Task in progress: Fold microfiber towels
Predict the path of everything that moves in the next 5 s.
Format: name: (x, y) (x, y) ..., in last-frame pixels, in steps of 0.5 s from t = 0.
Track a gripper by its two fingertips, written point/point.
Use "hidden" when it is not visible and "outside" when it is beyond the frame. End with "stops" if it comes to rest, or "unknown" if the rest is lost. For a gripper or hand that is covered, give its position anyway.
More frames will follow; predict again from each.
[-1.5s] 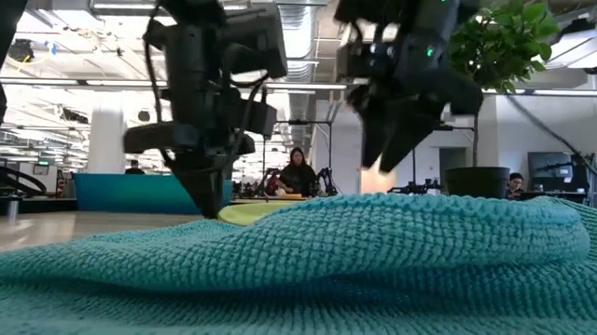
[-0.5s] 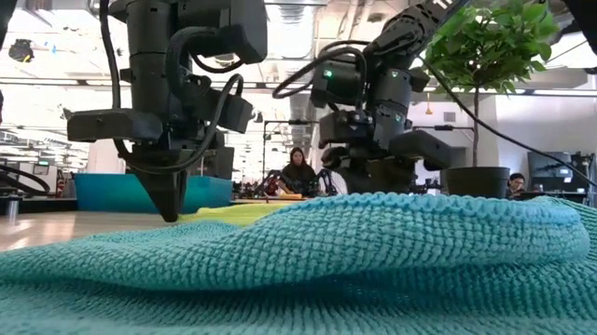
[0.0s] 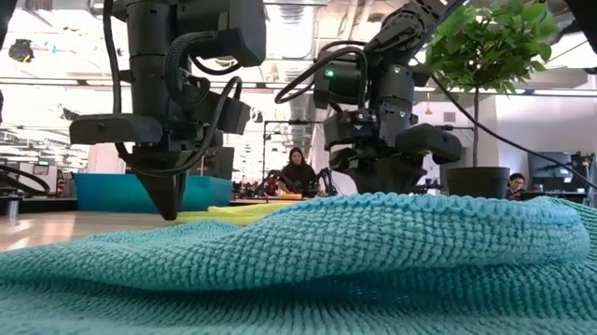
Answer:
yellow microfiber towel: (282, 214) (288, 215) (295, 216) (295, 216) (295, 216) (295, 216) (295, 216) (295, 216) (296, 214) (296, 209) (293, 200)
robot's left gripper: (165, 219)/(165, 219) (162, 220)/(162, 220) (160, 221)/(160, 221) (160, 221)/(160, 221) (158, 222)/(158, 222) (160, 222)/(160, 222) (159, 223)/(159, 223) (158, 223)/(158, 223) (171, 219)/(171, 219) (178, 176)/(178, 177) (200, 150)/(200, 150)
robot's right gripper: (387, 227)/(370, 226) (403, 220)/(389, 221) (439, 219)/(425, 222) (426, 209)/(415, 209) (422, 212)/(410, 212) (447, 216)/(431, 216) (455, 211)/(439, 211) (447, 222)/(431, 221) (423, 223)/(422, 222) (434, 215)/(433, 215) (397, 143)/(397, 143)

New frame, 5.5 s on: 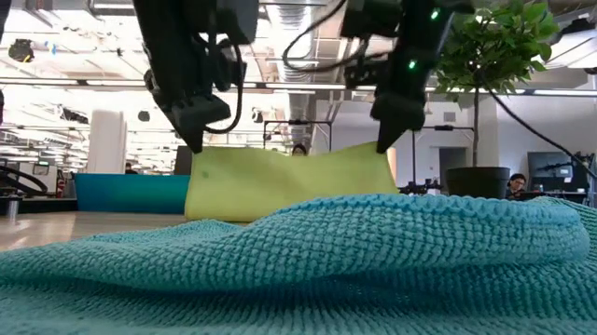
yellow microfiber towel: (291, 191) (289, 200) (288, 210) (287, 212) (287, 212) (287, 212) (287, 212) (287, 212) (293, 211) (303, 204) (284, 202)
robot's left gripper: (196, 150)/(196, 150) (207, 167)/(207, 167) (216, 170)/(219, 174) (211, 173)/(211, 180) (206, 174)/(200, 184) (206, 202)/(201, 213) (206, 204)/(203, 214) (207, 209)/(203, 219) (210, 213)/(210, 213) (278, 173)/(278, 173) (294, 167)/(294, 167)
robot's right gripper: (380, 152)/(380, 152) (369, 158)/(369, 157) (367, 167)/(369, 165) (368, 163)/(374, 159) (372, 144)/(372, 141) (372, 134)/(370, 133) (370, 133)/(368, 132) (370, 133)/(368, 132) (377, 137)/(375, 135) (389, 141)/(387, 139) (386, 141)/(386, 138)

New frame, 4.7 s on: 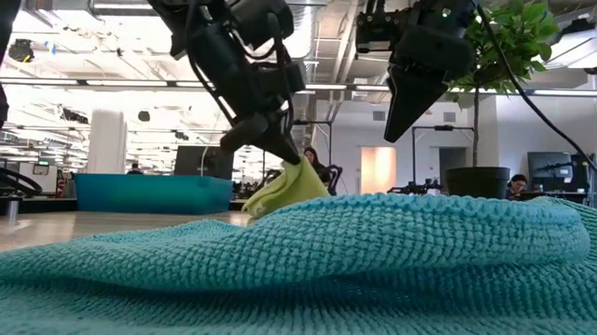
yellow microfiber towel: (306, 200) (270, 203) (234, 206) (223, 206) (245, 203) (269, 199) (295, 192) (298, 198) (300, 201) stops
robot's left gripper: (296, 162)/(296, 162) (273, 169)/(273, 169) (165, 184)/(165, 184) (171, 174)/(171, 175) (260, 171)/(260, 171) (295, 158)/(295, 158) (322, 139)/(322, 139) (328, 161)/(328, 161) (327, 165)/(325, 173) (329, 153)/(327, 158) (287, 189)/(282, 193)

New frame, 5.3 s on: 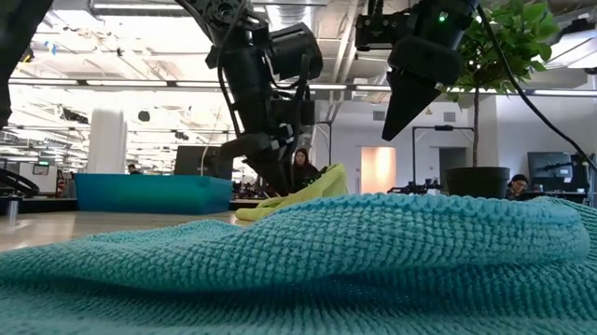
robot's left gripper: (290, 190)/(286, 194) (295, 197)/(290, 202) (302, 188)/(298, 193) (342, 189)/(338, 193) (336, 182)/(332, 187) (290, 194)/(285, 195) (282, 211)/(278, 211) (295, 204)/(291, 206) (311, 202)/(308, 206) (283, 186)/(280, 185) (256, 209)/(250, 212)

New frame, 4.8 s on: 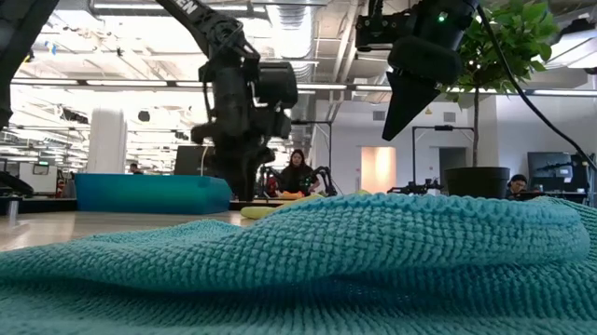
yellow microfiber towel: (308, 207) (308, 207) (302, 207) (274, 207) (246, 203) (210, 191) (188, 184) (178, 183) (167, 182) (162, 183) (159, 186)
robot's left gripper: (250, 200)/(244, 199) (262, 207)/(256, 211) (250, 222)/(245, 226) (227, 214)/(227, 214) (202, 185)/(202, 185) (189, 163)/(189, 163) (184, 142)/(184, 142) (163, 152)/(163, 152) (151, 154)/(151, 154) (155, 160)/(155, 161) (156, 147)/(155, 152)

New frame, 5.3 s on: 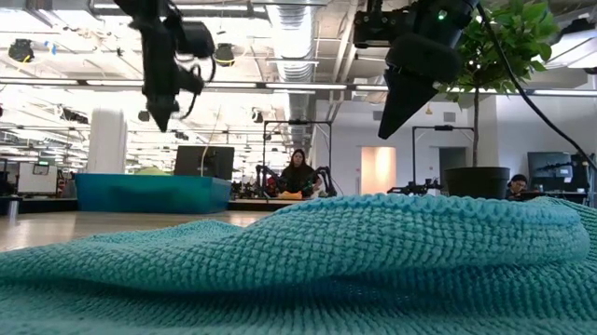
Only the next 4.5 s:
teal microfiber towel: (326, 268) (326, 268) (326, 268) (326, 268) (326, 268) (327, 268) (328, 267) (324, 264) (303, 249) (281, 235)
robot's left gripper: (163, 126)/(163, 131) (183, 102)/(179, 97) (175, 96)/(162, 85) (166, 154)/(153, 146) (165, 168)/(151, 160) (167, 166)/(153, 158) (166, 167)/(152, 158) (168, 166)/(155, 158) (240, 145)/(236, 137) (286, 158)/(280, 150)
robot's right gripper: (382, 137)/(382, 133) (466, 100)/(437, 107) (470, 88)/(434, 102) (415, 163)/(402, 167) (419, 200)/(406, 203) (422, 209)/(408, 212) (419, 246)/(403, 246) (409, 226)/(408, 227) (368, 131)/(367, 131) (352, 106)/(352, 106)

